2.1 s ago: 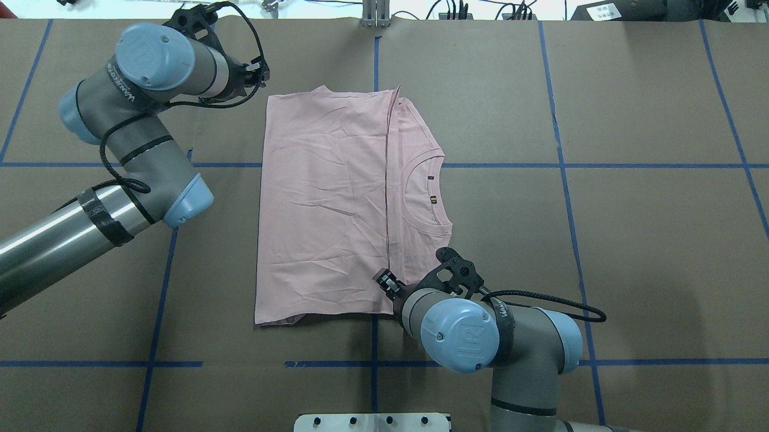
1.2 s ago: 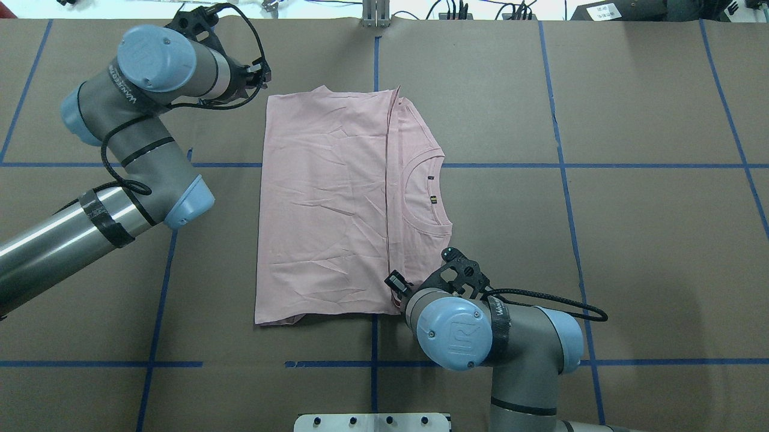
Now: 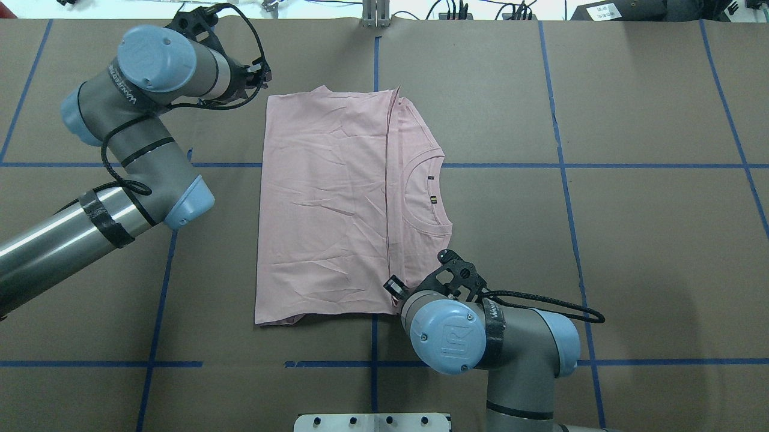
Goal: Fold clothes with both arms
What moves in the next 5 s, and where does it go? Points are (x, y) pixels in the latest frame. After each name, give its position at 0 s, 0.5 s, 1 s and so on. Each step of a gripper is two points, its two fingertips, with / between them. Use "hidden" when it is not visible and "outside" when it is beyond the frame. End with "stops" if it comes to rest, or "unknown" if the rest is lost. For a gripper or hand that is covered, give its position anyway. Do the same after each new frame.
robot's left gripper: (247, 94)/(265, 85) (248, 96)/(266, 86) (248, 96)/(266, 86) (249, 97)/(267, 87) (250, 97)/(268, 87) (252, 95)/(270, 85) (252, 95)/(270, 84) (252, 96)/(270, 85) (252, 96)/(270, 85) (255, 106)/(273, 94) (258, 191)/(277, 178)
robot's right gripper: (408, 299)/(408, 299) (399, 291)/(416, 306) (392, 285)/(425, 314) (392, 286)/(422, 312) (396, 289)/(418, 309) (397, 290)/(418, 309) (400, 292)/(414, 304) (408, 296)/(408, 296) (409, 298)/(409, 298) (417, 300)/(417, 300) (417, 302)/(417, 302)

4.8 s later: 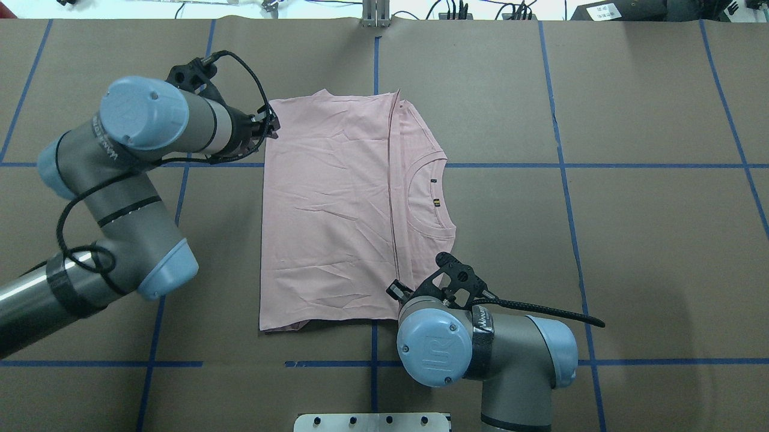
pink T-shirt: (351, 210) (351, 210) (351, 210) (351, 210) (351, 210) (353, 215) (356, 217) (359, 209) (362, 201) (362, 191) (362, 185)
robot's left gripper: (257, 148)/(275, 135) (255, 251)/(276, 235) (254, 308)/(277, 289) (257, 333)/(279, 315) (257, 335)/(275, 320) (266, 328)/(266, 328) (271, 330)/(271, 330) (279, 306)/(280, 306) (272, 204)/(272, 204) (270, 156)/(271, 156) (269, 137)/(269, 137)
robot's right gripper: (417, 302)/(417, 302) (416, 302)/(416, 302) (415, 303)/(415, 303) (414, 302)/(414, 302) (415, 302)/(415, 302) (415, 302)/(415, 302) (428, 312)/(428, 312) (444, 304)/(444, 304) (427, 206)/(427, 206) (407, 143)/(407, 143) (408, 125)/(408, 125)

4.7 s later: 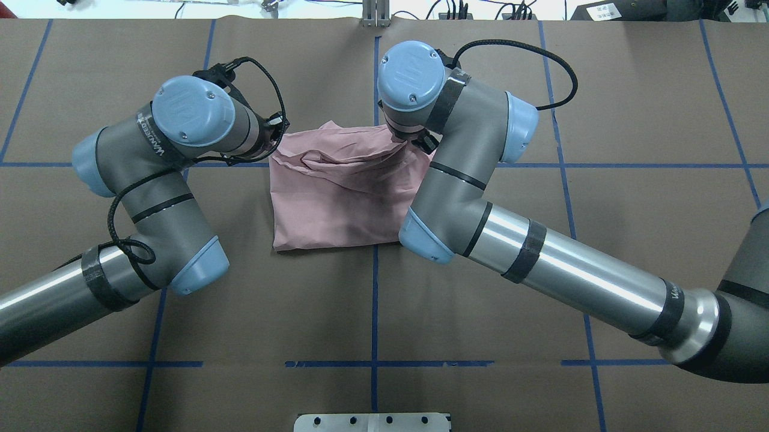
robot's left gripper: (270, 146)/(270, 146) (269, 136)/(271, 135) (245, 101)/(262, 93) (204, 94)/(226, 88) (79, 76)/(105, 80) outside outside outside outside outside outside
robot's right gripper: (408, 135)/(408, 135) (409, 124)/(409, 124) (422, 94)/(438, 106) (481, 69)/(518, 85) (619, 56)/(661, 59) (741, 63)/outside outside outside outside outside outside

